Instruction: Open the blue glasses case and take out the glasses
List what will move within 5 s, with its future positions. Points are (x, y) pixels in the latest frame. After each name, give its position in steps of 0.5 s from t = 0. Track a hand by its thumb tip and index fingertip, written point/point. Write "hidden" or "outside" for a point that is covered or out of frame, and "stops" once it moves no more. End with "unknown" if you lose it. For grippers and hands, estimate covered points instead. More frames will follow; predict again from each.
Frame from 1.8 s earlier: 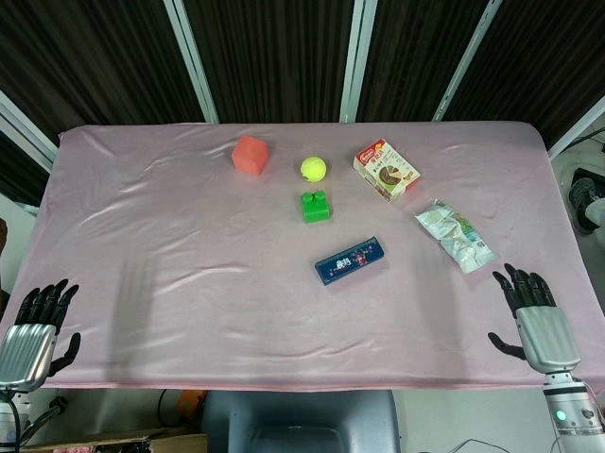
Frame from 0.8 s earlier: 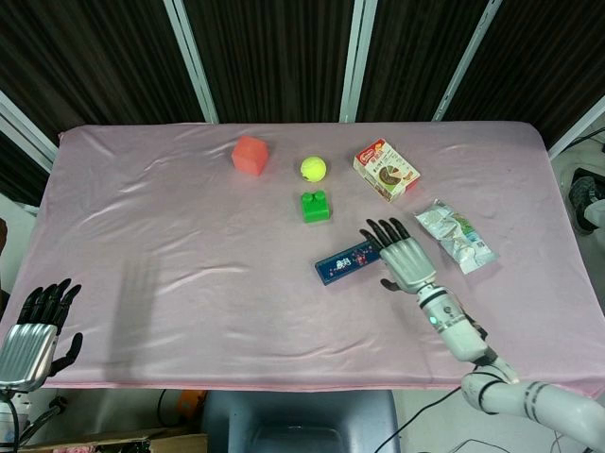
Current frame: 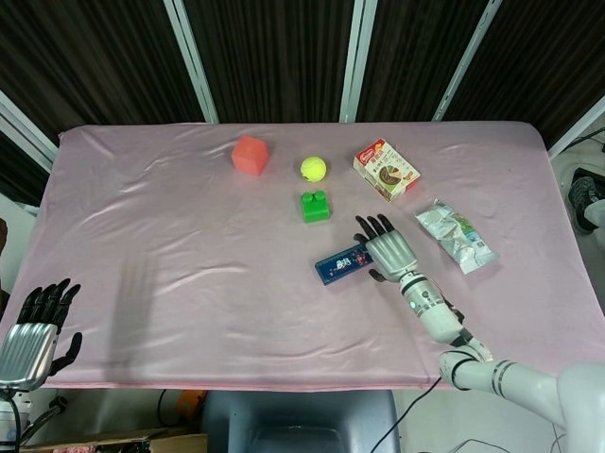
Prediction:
blue glasses case: (350, 260) (350, 260) (350, 261) (348, 259) (346, 257) (344, 251) (343, 249) (339, 253) (330, 280) (336, 304) (354, 299)
round wire-frame glasses: hidden hidden hidden hidden (347, 261) (347, 261) hidden hidden hidden (343, 292) (350, 285)
right robot hand: (370, 271)/(354, 238) (368, 264)/(357, 243) (369, 263)/(359, 243) (360, 256)/(352, 236) (351, 246)/(344, 229) (336, 240)/(325, 212) (335, 263)/(321, 241) (334, 288)/(319, 271) (353, 310)/(333, 282) (381, 314)/(361, 283) (385, 290)/(372, 271)

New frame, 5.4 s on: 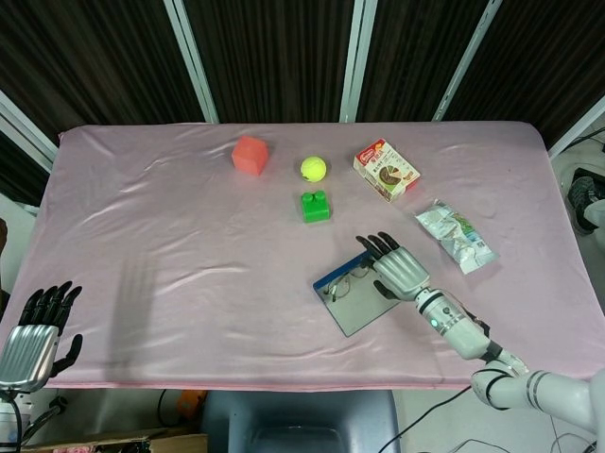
blue glasses case: (356, 293) (356, 293) (356, 293) (356, 292) (354, 289) (343, 281) (341, 272) (355, 259) (374, 245) stops
round wire-frame glasses: (348, 280) (348, 280) (348, 280) (348, 280) (346, 278) (342, 278) (347, 293) (355, 305) stops
right robot hand: (374, 281)/(362, 263) (349, 276)/(337, 260) (344, 274)/(334, 261) (345, 272)/(337, 261) (344, 269)/(337, 259) (336, 263)/(331, 253) (336, 254)/(332, 244) (350, 246)/(343, 226) (365, 247)/(349, 203) (358, 290)/(342, 267) (359, 306)/(347, 291)

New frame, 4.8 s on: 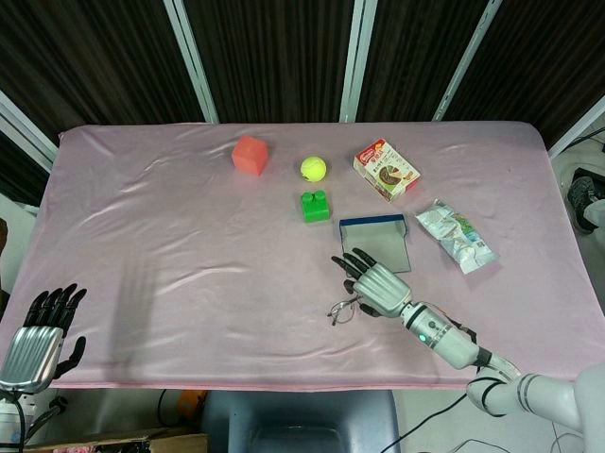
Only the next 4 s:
round wire-frame glasses: (355, 305) (355, 305) (355, 305) (355, 306) (328, 295) (283, 281) (270, 276) stops
right robot hand: (360, 306)/(348, 290) (356, 306)/(346, 293) (354, 303)/(346, 293) (353, 301)/(348, 296) (327, 293)/(322, 286) (281, 278)/(274, 265) (284, 277)/(267, 248) (380, 297)/(366, 253) (483, 321)/(482, 270)

